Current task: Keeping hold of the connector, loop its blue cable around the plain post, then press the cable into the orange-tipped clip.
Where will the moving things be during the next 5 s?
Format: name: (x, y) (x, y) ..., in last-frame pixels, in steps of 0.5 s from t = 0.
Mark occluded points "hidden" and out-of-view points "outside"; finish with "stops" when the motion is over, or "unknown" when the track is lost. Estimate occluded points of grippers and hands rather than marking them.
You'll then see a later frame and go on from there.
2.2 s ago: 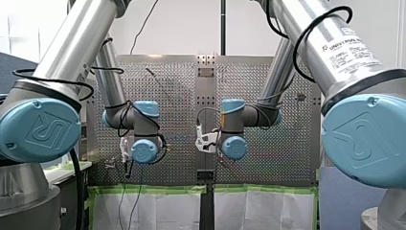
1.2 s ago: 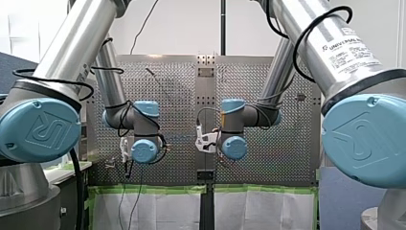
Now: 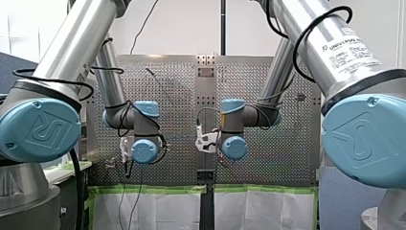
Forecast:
blue cable with connector: (151, 169) (151, 169) (151, 169) (151, 171) (151, 177) (151, 175) (151, 164) (150, 153) (148, 143) (146, 136) (143, 132)
robot's left gripper: (159, 140) (159, 140) (160, 140) (159, 142) (160, 142) (161, 138) (167, 121) (163, 108) (157, 88) (154, 72) (146, 52)
robot's right gripper: (218, 136) (218, 136) (218, 136) (217, 137) (217, 164) (216, 159) (212, 137) (213, 110) (215, 86) (219, 61) (219, 66)

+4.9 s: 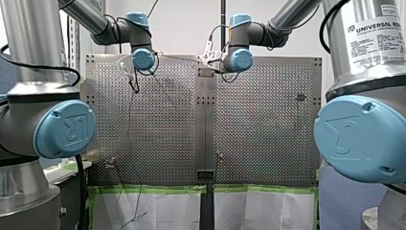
blue cable with connector: (144, 132) (140, 130) (136, 128) (135, 127) (134, 128) (134, 131) (134, 134) (134, 139) (136, 141) (141, 142) (141, 137)
robot's left gripper: (148, 57) (143, 50) (137, 50) (131, 55) (132, 62) (132, 68) (133, 77) (135, 87) (137, 92) stops
robot's right gripper: (218, 66) (217, 64) (213, 61) (213, 65) (212, 69) (212, 72) (214, 80) (214, 100) (212, 105) (211, 114) (215, 144)

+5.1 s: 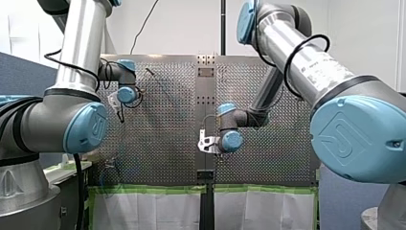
blue cable with connector: (141, 135) (145, 135) (149, 135) (157, 134) (164, 136) (166, 136) (164, 132) (164, 130) (163, 128) (161, 125) (161, 125)
robot's right gripper: (215, 150) (219, 170) (228, 190) (244, 208) outside (256, 226) (259, 207) (259, 194) (261, 190) (260, 172) (258, 182)

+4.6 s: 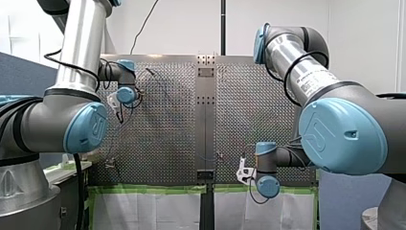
robot's left gripper: (136, 94) (135, 94) (137, 94) (135, 96) (134, 94) (136, 91) (135, 89) (136, 88) (136, 82) (129, 71) (126, 42)
robot's right gripper: (260, 172) (257, 183) (254, 185) stops

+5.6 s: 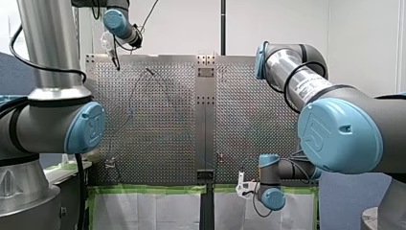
robot's left gripper: (137, 42) (144, 53) (145, 59) (146, 62) (147, 59) (149, 50) (146, 51) (145, 56) (138, 58) stops

